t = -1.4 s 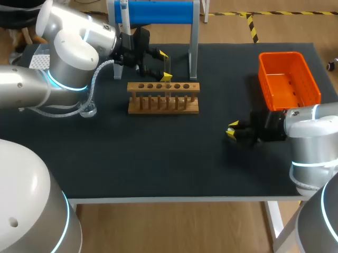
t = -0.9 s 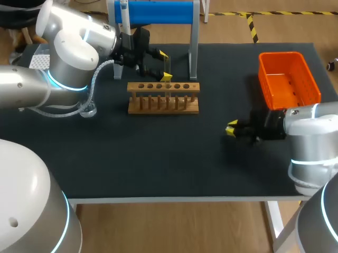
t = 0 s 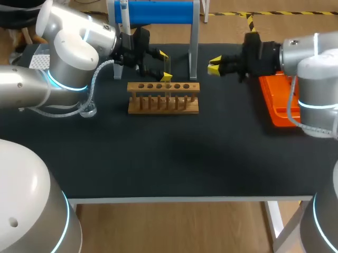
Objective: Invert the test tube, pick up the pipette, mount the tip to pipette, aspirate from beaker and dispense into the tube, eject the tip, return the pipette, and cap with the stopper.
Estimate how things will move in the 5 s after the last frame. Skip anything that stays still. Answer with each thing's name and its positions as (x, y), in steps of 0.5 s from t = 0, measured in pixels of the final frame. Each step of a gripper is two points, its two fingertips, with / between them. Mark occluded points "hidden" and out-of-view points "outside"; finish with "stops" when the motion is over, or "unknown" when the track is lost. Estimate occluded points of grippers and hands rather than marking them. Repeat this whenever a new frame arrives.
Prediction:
small white stopper: (210, 67) (210, 66) (207, 66) (191, 60) (175, 51) (170, 49) (168, 51) (166, 52) (166, 53) (167, 55) (167, 56)
robot's right gripper: (207, 68)/(208, 65) (206, 68)/(207, 64) (204, 69)/(205, 65) (186, 61)/(187, 57) (171, 51)/(172, 47) (166, 51)/(167, 48) (163, 53)/(164, 50) (163, 54)/(164, 51) (162, 54)/(163, 50) (162, 56)/(163, 53) (163, 59)/(164, 56)

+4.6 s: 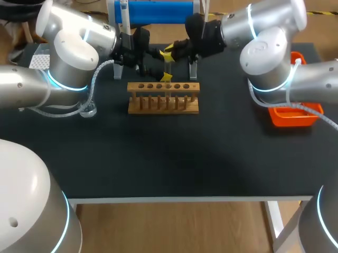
robot's right gripper: (163, 57)/(164, 53) (163, 59)/(164, 56) (163, 63)/(167, 51) (168, 58)/(170, 42) (169, 51)/(168, 43) (166, 50)/(166, 49) (164, 51)/(164, 51) (163, 54)/(163, 54) (162, 52)/(162, 52) (168, 43)/(168, 38) (185, 55)/(185, 37)

